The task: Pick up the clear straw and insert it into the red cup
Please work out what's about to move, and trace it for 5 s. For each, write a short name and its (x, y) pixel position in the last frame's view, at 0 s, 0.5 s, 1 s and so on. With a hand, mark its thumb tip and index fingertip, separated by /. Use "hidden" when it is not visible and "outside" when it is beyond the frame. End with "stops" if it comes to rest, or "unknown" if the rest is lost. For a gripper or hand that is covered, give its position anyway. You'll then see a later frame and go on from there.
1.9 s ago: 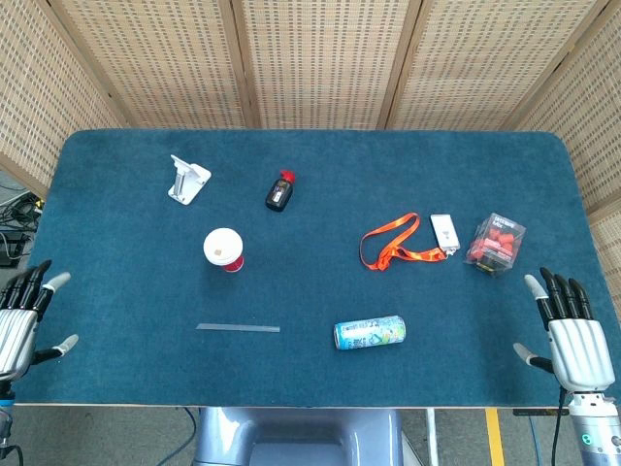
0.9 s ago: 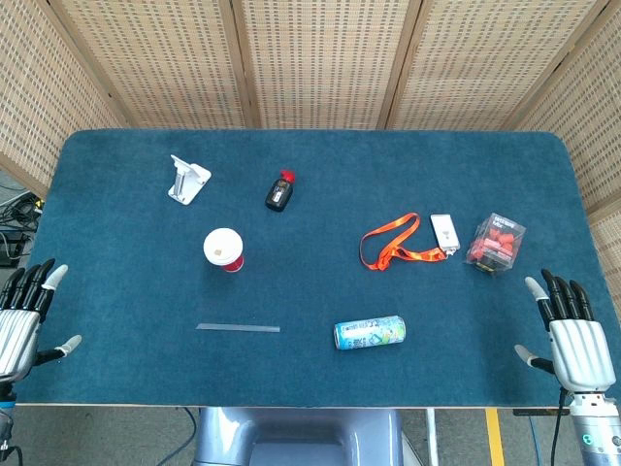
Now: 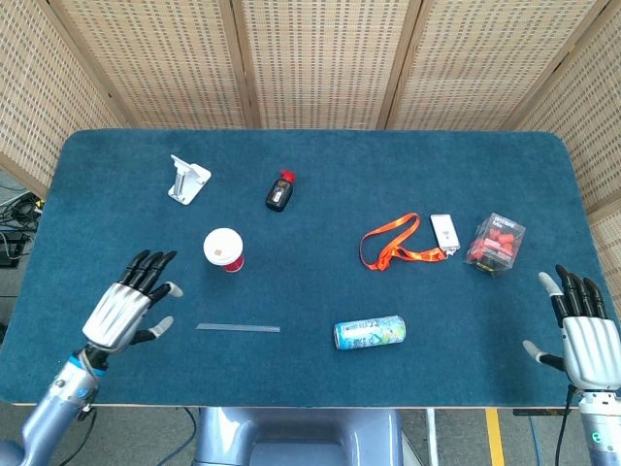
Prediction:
clear straw: (238, 328) (238, 328) (238, 328) (238, 328) (238, 328) (237, 328) (237, 325) (240, 309) (243, 283) (224, 258) (215, 242)
left robot hand: (172, 318)/(181, 294) (207, 323)/(216, 305) (232, 330)/(241, 317) (235, 331)/(243, 319) (238, 332)/(242, 322) (238, 332)/(240, 324) (238, 328)/(239, 322) (241, 312)/(242, 305) (243, 287)/(245, 279) (228, 258)/(227, 251) (220, 243)/(218, 236)
right robot hand: (525, 342)/(540, 273) (528, 340)/(546, 271) (531, 339)/(552, 270) (533, 339)/(554, 269) (534, 339)/(556, 269) (533, 339)/(556, 269) (533, 339)/(555, 269) (532, 339)/(555, 269) (531, 340)/(553, 270) (530, 341)/(550, 271) (528, 341)/(547, 272)

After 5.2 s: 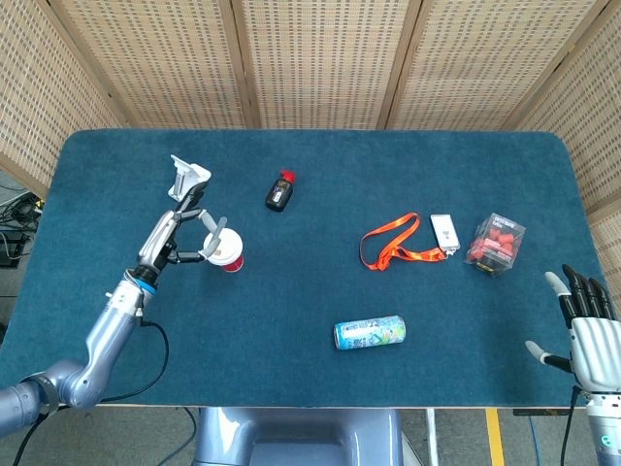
clear straw: (214, 239) (226, 236) stops
left robot hand: (218, 240)/(217, 234) (229, 240)/(227, 233) (231, 241)/(229, 235) (231, 243)/(230, 236) (230, 242)/(228, 235) (229, 241)/(227, 234) (232, 245)/(231, 238) (229, 244)/(228, 237) (228, 240)/(226, 233) (229, 238)/(227, 232) (234, 241)/(229, 235)

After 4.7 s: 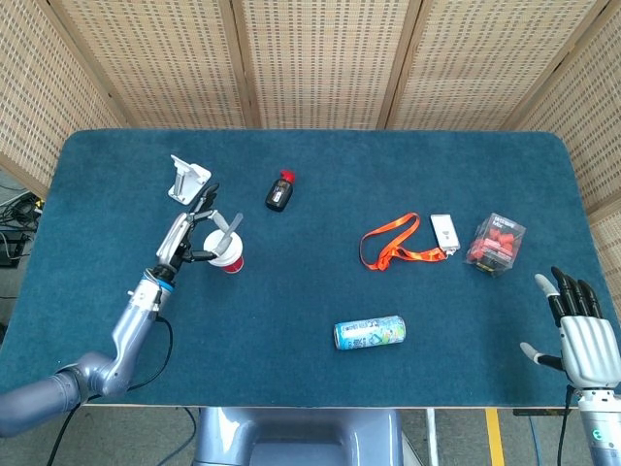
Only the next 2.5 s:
clear straw: (227, 235) (230, 241) (226, 241) (217, 246) (218, 253) (218, 254)
left robot hand: (231, 238)/(228, 231) (237, 244)/(230, 238) (231, 247)/(225, 240) (229, 256)/(222, 210) (222, 251)/(209, 191) (180, 243)/(160, 176)

